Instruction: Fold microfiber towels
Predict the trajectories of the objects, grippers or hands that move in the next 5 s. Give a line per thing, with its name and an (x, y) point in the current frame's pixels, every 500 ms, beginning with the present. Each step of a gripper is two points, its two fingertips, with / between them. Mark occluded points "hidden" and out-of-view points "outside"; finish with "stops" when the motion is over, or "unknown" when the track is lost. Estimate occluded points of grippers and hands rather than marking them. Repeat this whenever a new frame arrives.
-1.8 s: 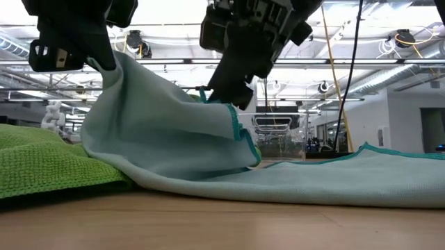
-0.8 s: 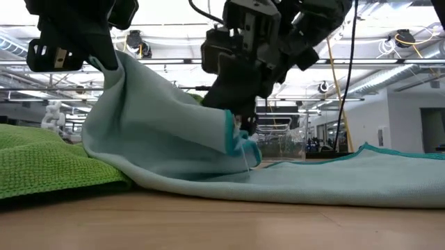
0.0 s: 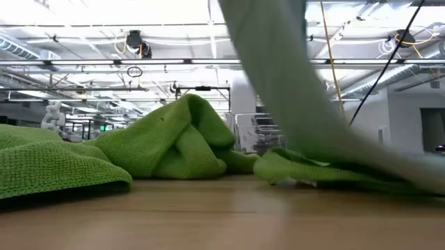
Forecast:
light blue towel with teal trim: (309, 97) (297, 106) (284, 116) (271, 125) (270, 128) (270, 143) (270, 143) (271, 138) (274, 131) (277, 129) (280, 128)
green microfiber towel: (170, 142) (167, 142) (164, 142) stops
green microfiber towel: (344, 173) (364, 173) (384, 174) (403, 174) stops
robot's left gripper: outside outside outside (226, 35)/(226, 34) (206, 34)/(206, 33) (218, 71)/(218, 71) (229, 77)/(229, 77) (217, 63)/(217, 62) (204, 55)/(204, 54) (184, 75)/(183, 74) (169, 91)/(169, 90)
robot's right gripper: outside outside outside (307, 20)/(307, 20) (303, 20)/(303, 20) (311, 61)/(312, 62) (302, 65)/(303, 66) (312, 45)/(312, 45) (328, 36)/(328, 37) (353, 36)/(353, 37) (367, 49)/(367, 50)

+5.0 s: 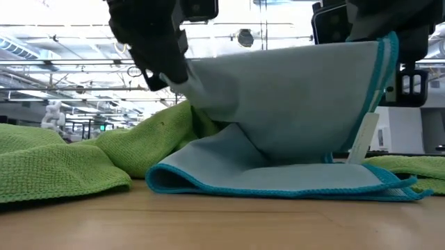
light blue towel with teal trim: (280, 128) (283, 133) (298, 153) (308, 175) (309, 182) stops
green microfiber towel: (161, 142) (161, 142) (161, 142) (161, 142) (153, 144) (130, 147) (120, 149) stops
robot's left gripper: (169, 91)/(169, 90) (169, 96)/(168, 95) (167, 113)/(165, 109) (159, 132)/(152, 117) (191, 131)/(186, 127) (128, 160)/(126, 162) (133, 90)/(133, 87) (157, 23)/outside (222, 114)/(173, 129) (234, 179)/(175, 219) (236, 209)/(209, 231)
robot's right gripper: (367, 49)/(367, 50) (385, 62)/(386, 64) (393, 78)/(393, 81) (391, 59)/(399, 101) (382, 28)/(393, 82) (383, 23)/(394, 73) (361, 35)/(374, 80) outside outside outside/(407, 44) outside/(393, 49)

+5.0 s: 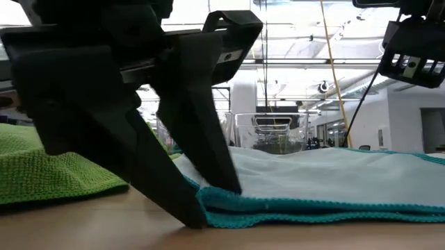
light blue towel with teal trim: (309, 184) (305, 171) (302, 161) (302, 157) (302, 153) (302, 153) (302, 153) (300, 154) (287, 138) (277, 140) (273, 145)
robot's left gripper: (236, 209)/(209, 231) (260, 159)/(259, 160) (291, 93)/(291, 93) (291, 78)/(291, 78) (288, 82)/(288, 82) (288, 83)/(288, 82) (288, 84)/(288, 84) (284, 89)/(284, 89) (273, 41)/(273, 40) (257, 46)/(257, 46) (247, 62)/(247, 62)
robot's right gripper: outside/(393, 49) outside/(414, 36) outside/(417, 98) outside outside outside outside outside (400, 121)/(400, 122) (324, 85)/(324, 85) (316, 88)/(316, 88)

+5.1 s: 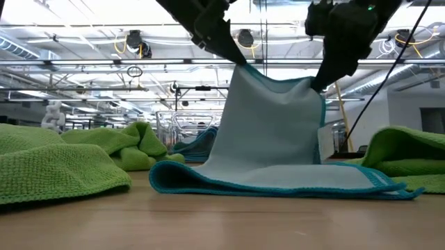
light blue towel with teal trim: (273, 146) (270, 144) (274, 140) (275, 138) (275, 141) (275, 142) (275, 142) (278, 156) (282, 175) stops
robot's left gripper: (245, 64)/(245, 64) (225, 72)/(225, 72) (222, 67)/(222, 67) (207, 80)/(207, 80) (196, 94)/(195, 94) (196, 99)/(196, 99) (190, 91)/(190, 90) (186, 99)/(184, 97) (191, 75)/(190, 66) (233, 63)/(234, 59) (219, 110)/(220, 99)
robot's right gripper: (313, 90)/(313, 90) (325, 85)/(325, 85) (346, 79)/(346, 80) (350, 68)/(350, 69) (360, 80)/(359, 82) (372, 89)/(371, 93) (376, 83)/(375, 88) (372, 69)/(367, 89) (364, 6)/(365, 72) (353, 58)/(371, 89) (328, 100)/(343, 125)

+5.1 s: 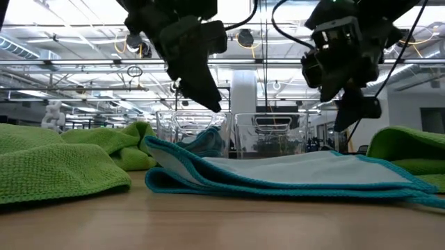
light blue towel with teal trim: (282, 175) (281, 175) (280, 175) (279, 175) (277, 175) (268, 174) (254, 172) (250, 171) (249, 169) (246, 160) (243, 151)
green microfiber towel: (405, 161) (405, 161) (405, 161) (405, 161) (404, 161) (402, 163) (399, 165) (396, 165) (395, 165) (391, 165) (386, 166)
robot's left gripper: (219, 112)/(219, 102) (220, 154)/(218, 149) (213, 166)/(212, 163) (214, 158)/(208, 157) (206, 173)/(202, 172) (203, 172)/(203, 172) (200, 165)/(200, 165) (199, 165)/(198, 165) (198, 164)/(198, 164) (203, 135)/(203, 135) (196, 110)/(196, 110)
robot's right gripper: (324, 102)/(337, 128) (326, 96)/(338, 126) (303, 94)/(319, 122) (298, 93)/(317, 121) (297, 91)/(314, 119) (309, 117)/(328, 144) (303, 148)/(325, 174) (286, 148)/(301, 170) (290, 161)/(294, 166) (288, 140)/(288, 140) (283, 109)/(283, 110)

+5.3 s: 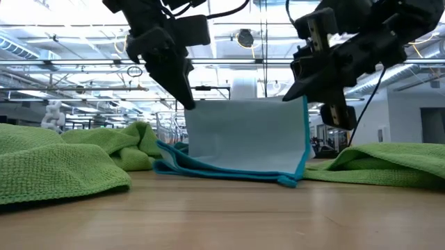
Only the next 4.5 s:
light blue towel with teal trim: (241, 146) (241, 147) (241, 149) (240, 151) (238, 159) (238, 164) (238, 164) (238, 164) (237, 165) (227, 165)
robot's left gripper: (192, 109)/(192, 109) (189, 107)/(189, 107) (180, 129)/(180, 129) (177, 130)/(176, 130) (176, 130)/(171, 130) (187, 101)/(186, 94) (230, 137)/(231, 135) (247, 104)/(248, 103) (269, 148)/(269, 147) (241, 146)/(241, 146)
robot's right gripper: (286, 103)/(286, 104) (279, 98)/(279, 99) (281, 110)/(281, 112) (281, 118)/(282, 122) (283, 113)/(288, 128) (280, 69)/(289, 103) (305, 55)/(318, 82) (311, 39)/(325, 67) (318, 50)/(336, 77) (315, 62)/(334, 87)

